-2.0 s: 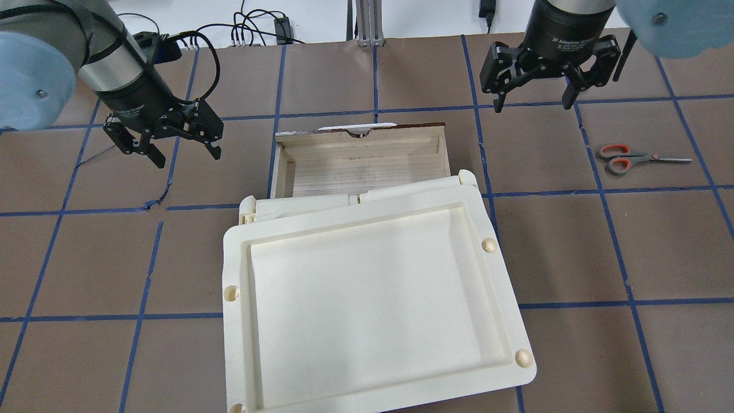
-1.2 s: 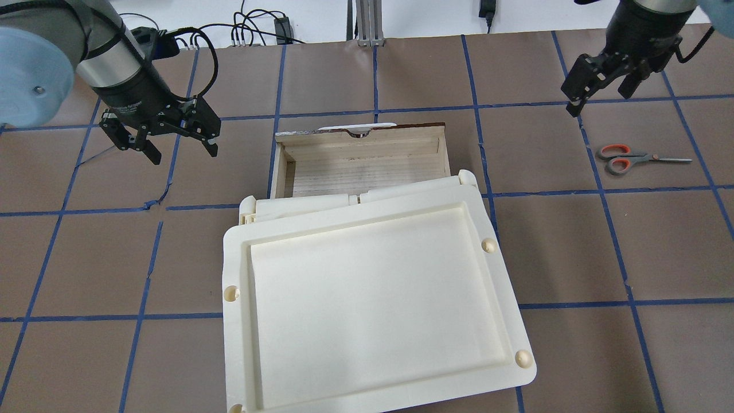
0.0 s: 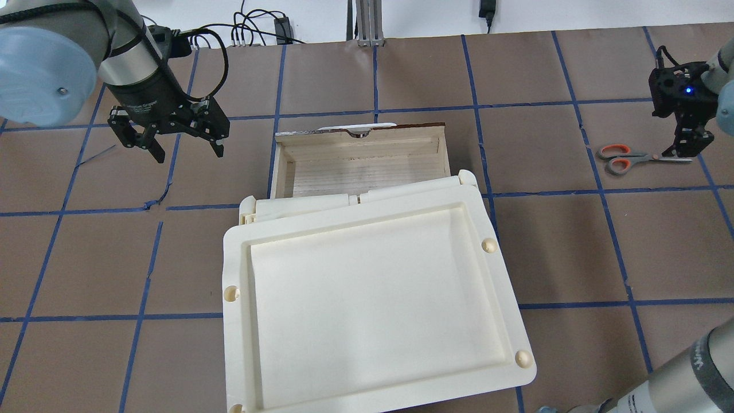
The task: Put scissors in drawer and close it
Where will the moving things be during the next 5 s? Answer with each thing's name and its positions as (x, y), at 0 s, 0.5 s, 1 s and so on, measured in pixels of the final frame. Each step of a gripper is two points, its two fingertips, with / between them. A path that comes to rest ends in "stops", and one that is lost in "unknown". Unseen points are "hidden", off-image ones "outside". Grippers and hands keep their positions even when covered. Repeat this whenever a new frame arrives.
orange and grey scissors: (639, 158) (639, 158) (639, 158) (639, 158) (640, 158) (642, 155) (648, 143) (632, 112) (582, 93) (522, 95) (461, 103)
robot's right gripper: (669, 149)/(661, 112) (663, 157)/(651, 121) (656, 164)/(643, 130) (654, 167)/(640, 136) (651, 167)/(640, 140) (650, 159)/(645, 147) (660, 136)/(657, 125) (644, 109)/(640, 96) (592, 97)/(590, 83) (531, 93)/(530, 79) (463, 109)/(463, 95)

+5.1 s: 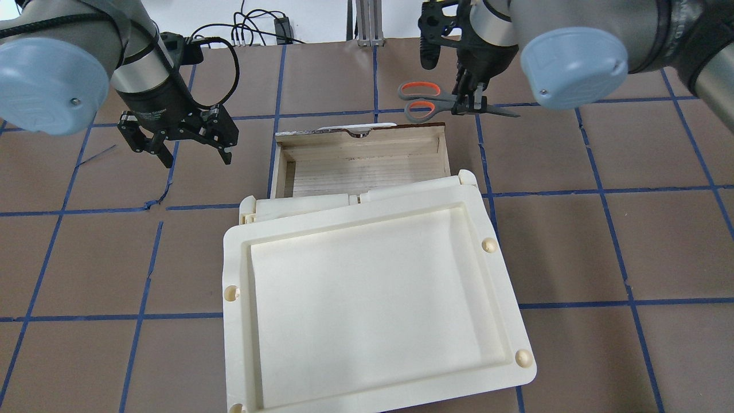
orange and grey scissors: (450, 104) (396, 127) (374, 150) (361, 165) (356, 173) (357, 178) (356, 183) stops
robot's right gripper: (452, 113)/(452, 99) (401, 135)/(402, 121) (379, 157)/(381, 144) (366, 170)/(369, 158) (363, 180)/(366, 167) (366, 187)/(368, 174) (365, 189)/(368, 176) (371, 177)/(378, 142) (426, 140)/(446, 101) (466, 122)/(507, 92) (502, 111)/(557, 93)

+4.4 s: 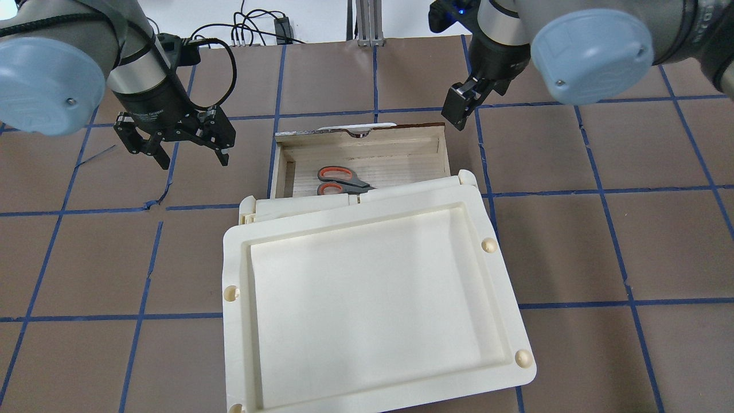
robot's right gripper: (458, 125)/(497, 93) (497, 113)/(550, 94) (512, 111)/(571, 99) (519, 113)/(579, 104) (519, 114)/(580, 108) (516, 113)/(578, 110) (511, 115)/(574, 113) stops

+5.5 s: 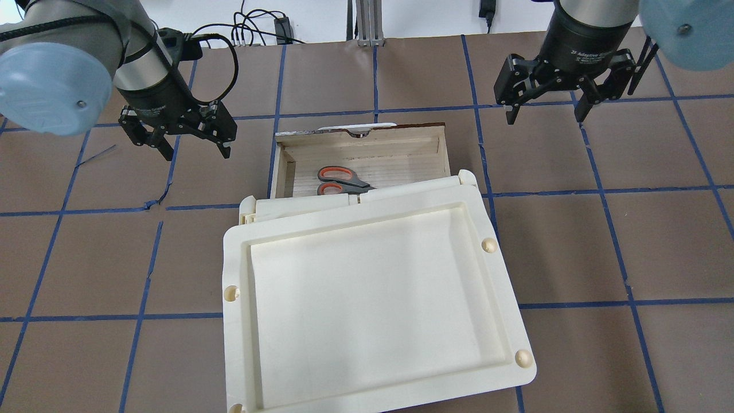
orange and grey scissors: (358, 186) (358, 186) (358, 186) (358, 186) (358, 186) (358, 186) (358, 186) (355, 188) (352, 194) (352, 204) (352, 210)
wooden drawer with white handle: (361, 169) (361, 169) (361, 169) (361, 169) (361, 169) (361, 169) (361, 169) (359, 171) (356, 176) (356, 187) (354, 193)
robot's left gripper: (174, 156)/(226, 153) (179, 140)/(229, 138) (195, 116)/(242, 112) (219, 102)/(261, 93) (236, 103)/(275, 93) (246, 122)/(283, 110) (247, 140)/(286, 127) (247, 153)/(286, 140) (244, 159)/(284, 146) (240, 170)/(282, 156) (241, 180)/(282, 166)

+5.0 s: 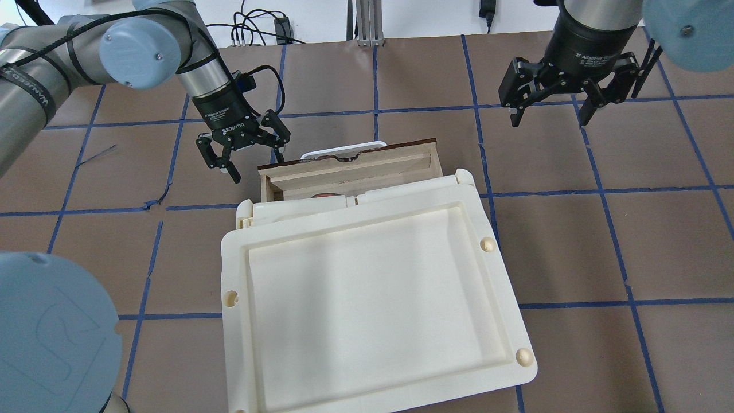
wooden drawer with white handle: (354, 193) (354, 196) (354, 203) (354, 210) (355, 214) (358, 224) (358, 228) (359, 230) (359, 231) (360, 242) (360, 245)
robot's left gripper: (241, 179)/(282, 166) (240, 182)/(282, 167) (238, 192)/(281, 177) (236, 198)/(280, 183) (237, 204)/(281, 188) (238, 210)/(282, 194) (239, 217)/(283, 201) (235, 213)/(279, 198) (237, 211)/(280, 196) (238, 222)/(284, 206) (242, 225)/(287, 209)

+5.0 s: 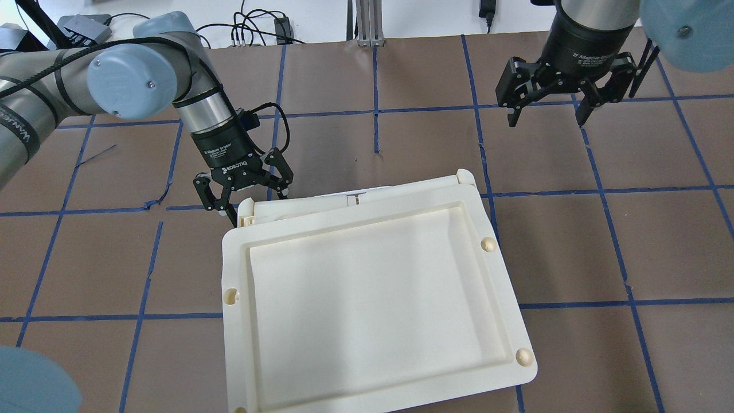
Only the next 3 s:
robot's left gripper: (242, 224)/(287, 209) (240, 207)/(285, 191) (188, 156)/(237, 149) (174, 127)/(224, 123) (176, 123)/(226, 120) (179, 138)/(231, 134) (176, 140)/(228, 136)

